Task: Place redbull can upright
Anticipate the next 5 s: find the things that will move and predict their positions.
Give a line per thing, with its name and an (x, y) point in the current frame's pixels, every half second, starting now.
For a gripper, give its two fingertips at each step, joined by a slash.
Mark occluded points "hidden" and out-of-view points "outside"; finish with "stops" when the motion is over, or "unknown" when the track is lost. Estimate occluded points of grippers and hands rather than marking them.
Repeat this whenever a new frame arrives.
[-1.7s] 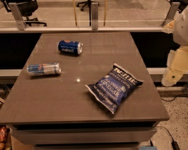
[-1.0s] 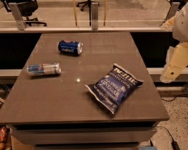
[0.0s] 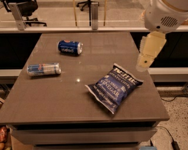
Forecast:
robot gripper with yellow fingers: (141, 69)/(140, 19) (123, 68)/(128, 19) (106, 70)/(114, 22) (91, 73)/(100, 25) (80, 76)/(88, 28) (71, 77)/(78, 30) (64, 75)/(70, 30) (56, 77)/(60, 35) (50, 81)/(53, 40) (45, 84)/(48, 45) (42, 85)/(45, 47)

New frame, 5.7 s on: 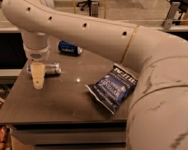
Red Bull can: (44, 69) (44, 69) (44, 69) (44, 69) (44, 69) (44, 69) (44, 69) (43, 72) (42, 74) (42, 74) (43, 73)
robot gripper with yellow fingers: (38, 87)/(42, 51) (37, 88)/(40, 53) (37, 88)/(40, 54) (39, 89)/(42, 55) (41, 89)/(43, 55) (41, 90)/(43, 56) (43, 88)/(44, 59) (44, 83)/(45, 65) (44, 81)/(45, 67) (44, 81)/(44, 68) (45, 80)/(46, 67)

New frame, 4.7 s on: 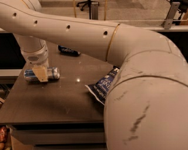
Red Bull can: (42, 74) (43, 73) (45, 71) (46, 69) (44, 65) (43, 62) (41, 59) (37, 59) (33, 59) (31, 60) (29, 60)
robot gripper with yellow fingers: (44, 81)/(44, 68) (45, 80)/(46, 66) (47, 79)/(47, 65) (47, 77)/(48, 63) (46, 74)/(47, 59) (44, 70)/(45, 56) (41, 68)/(43, 54) (37, 68)/(40, 54) (34, 68)/(36, 54) (31, 68)/(33, 55) (29, 68)/(32, 55)

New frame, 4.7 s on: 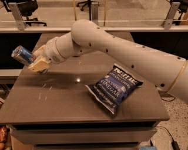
Red Bull can: (30, 60) (29, 60) (28, 61) (28, 61) (28, 62) (28, 63) (28, 63) (28, 63) (29, 63) (31, 62) (34, 60)
robot gripper with yellow fingers: (30, 68)/(33, 55) (28, 68)/(31, 55) (27, 69)/(31, 56) (27, 70)/(30, 57) (26, 70)/(30, 57) (26, 70)/(30, 58) (26, 70)/(30, 58) (27, 71)/(30, 59) (27, 71)/(31, 59) (27, 77)/(38, 54) (27, 83)/(45, 49)

